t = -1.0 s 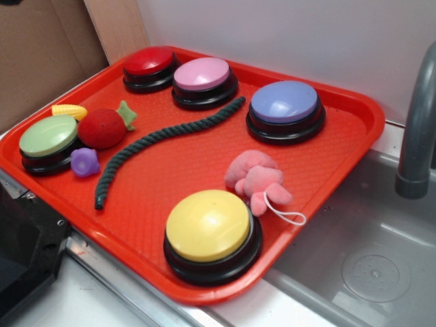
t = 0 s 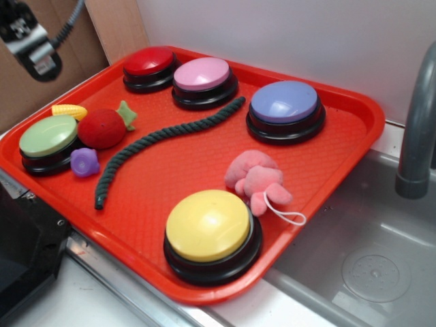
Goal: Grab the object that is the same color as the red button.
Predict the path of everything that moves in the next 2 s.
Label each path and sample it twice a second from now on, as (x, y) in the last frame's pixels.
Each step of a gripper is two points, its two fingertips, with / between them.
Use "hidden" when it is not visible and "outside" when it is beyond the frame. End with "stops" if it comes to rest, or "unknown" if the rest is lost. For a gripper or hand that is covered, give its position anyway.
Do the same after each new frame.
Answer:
red plush strawberry: (105, 127) (104, 127) (101, 121) (94, 104) (86, 87)
robot's right gripper: (32, 41)/(56, 64) (78, 82)/(100, 107) (95, 108)/(116, 134) (102, 119)/(119, 139) (91, 86)/(107, 95)

